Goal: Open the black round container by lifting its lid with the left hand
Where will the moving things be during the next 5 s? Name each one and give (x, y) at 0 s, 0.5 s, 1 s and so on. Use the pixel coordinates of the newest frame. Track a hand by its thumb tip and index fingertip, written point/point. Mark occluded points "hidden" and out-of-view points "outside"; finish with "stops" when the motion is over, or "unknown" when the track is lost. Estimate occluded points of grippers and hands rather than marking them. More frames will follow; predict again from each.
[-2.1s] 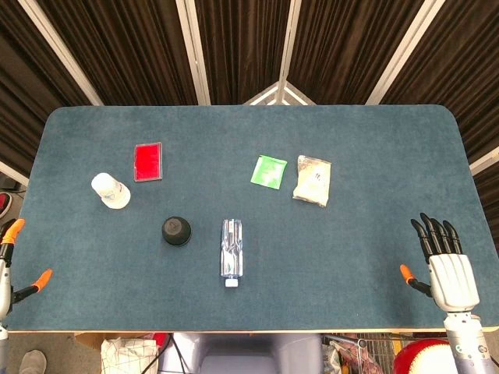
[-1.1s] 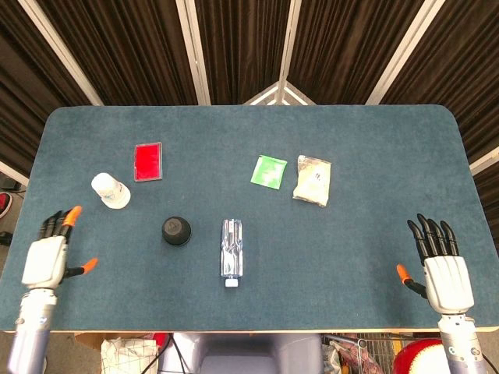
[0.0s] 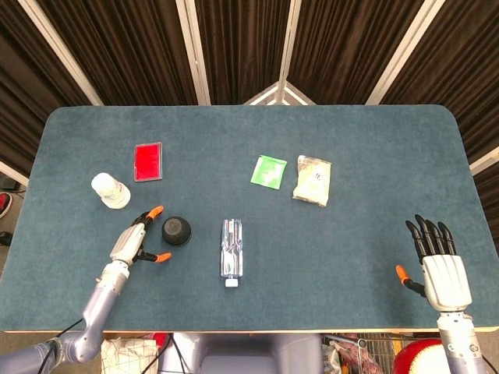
black domed container lid: (176, 231) (176, 231) (177, 231) (177, 231) (178, 229) (175, 220) (153, 205) (175, 237) (151, 229) (164, 233) (181, 243)
black round container base: (177, 232) (177, 232) (178, 232) (178, 232) (179, 231) (178, 222) (157, 207) (178, 239) (154, 230) (167, 234) (184, 245)
left robot hand: (171, 254)/(162, 206) (180, 252)/(173, 204) (184, 252)/(178, 204) (182, 250)/(176, 203) (183, 246)/(177, 202) (183, 239)/(176, 193) (166, 229)/(156, 174) (181, 257)/(180, 211) (160, 250)/(156, 202) (172, 256)/(172, 207) (186, 266)/(191, 220)

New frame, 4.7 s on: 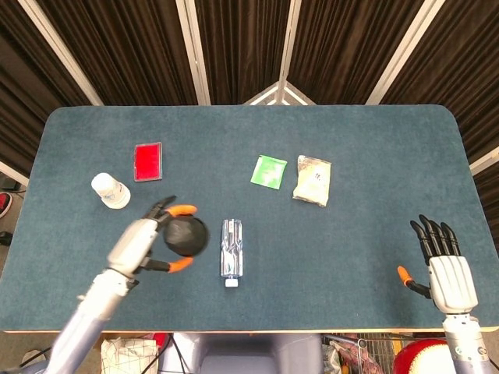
black domed container lid: (186, 235) (178, 249) (141, 239) (136, 235) (145, 234) (156, 232) (170, 230) (172, 231) (172, 231) (172, 230) (175, 225)
black round container base: (189, 236) (181, 250) (145, 240) (142, 236) (149, 235) (158, 234) (171, 232) (173, 233) stops
left robot hand: (192, 259)/(196, 209) (182, 271)/(189, 228) (148, 260)/(150, 218) (147, 259)/(147, 213) (154, 254)/(153, 213) (162, 249)/(160, 214) (174, 246)/(172, 213) (174, 246)/(174, 212) (172, 245)/(173, 210) (172, 242)/(171, 206) (177, 237)/(176, 202)
right robot hand: (399, 267)/(411, 221) (399, 267)/(411, 221) (398, 269)/(410, 222) (397, 270)/(408, 225) (396, 270)/(406, 225) stops

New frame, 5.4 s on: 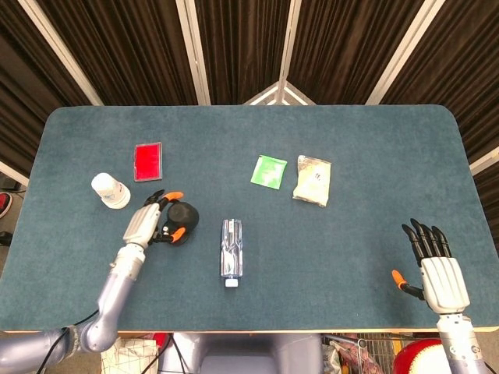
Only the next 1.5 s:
black domed container lid: (182, 217) (203, 217) stops
left robot hand: (184, 228)/(182, 195) (206, 228)/(205, 197) (208, 236)/(207, 195) (196, 231)/(195, 184)

